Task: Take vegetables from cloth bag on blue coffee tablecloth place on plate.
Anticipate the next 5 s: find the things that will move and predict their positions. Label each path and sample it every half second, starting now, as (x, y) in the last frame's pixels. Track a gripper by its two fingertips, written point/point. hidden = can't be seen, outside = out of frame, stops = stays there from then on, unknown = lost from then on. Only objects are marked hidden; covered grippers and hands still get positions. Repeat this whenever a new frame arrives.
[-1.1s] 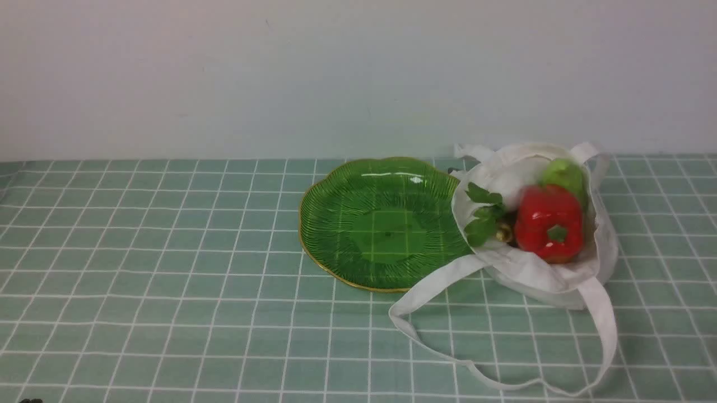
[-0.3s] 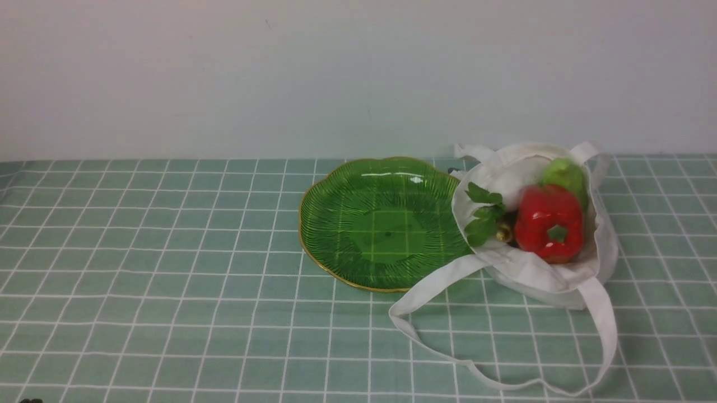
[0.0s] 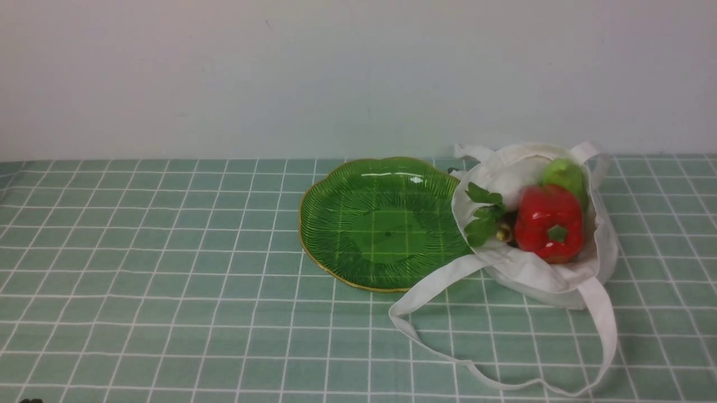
red bell pepper: (549, 224) (549, 224) (549, 224) (549, 224) (549, 224) (549, 225) (551, 227) (554, 222) (530, 161) (390, 184) (385, 190)
robot's right gripper: outside outside outside outside (657, 247)/(670, 249) (534, 196)/(590, 192) (524, 206)/(579, 203) (528, 213)/(576, 209) (504, 127)/(556, 127) (362, 170)/(405, 160) (349, 156)/(396, 139)

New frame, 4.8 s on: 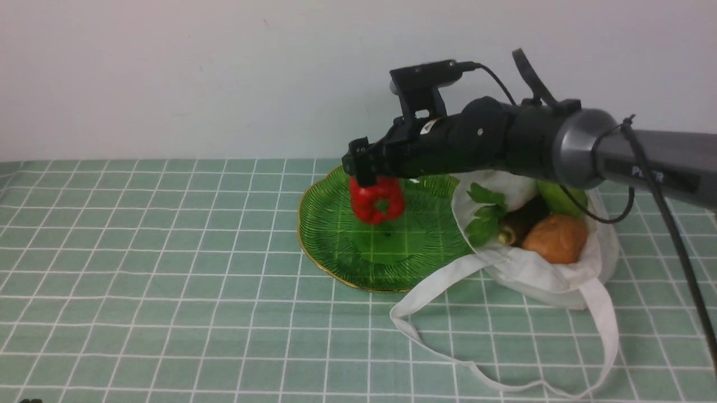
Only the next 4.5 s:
red bell pepper: (376, 193) (403, 184) stops
robot's right gripper: (349, 164)/(395, 151) (393, 81)/(436, 56) outside outside outside outside outside outside outside outside

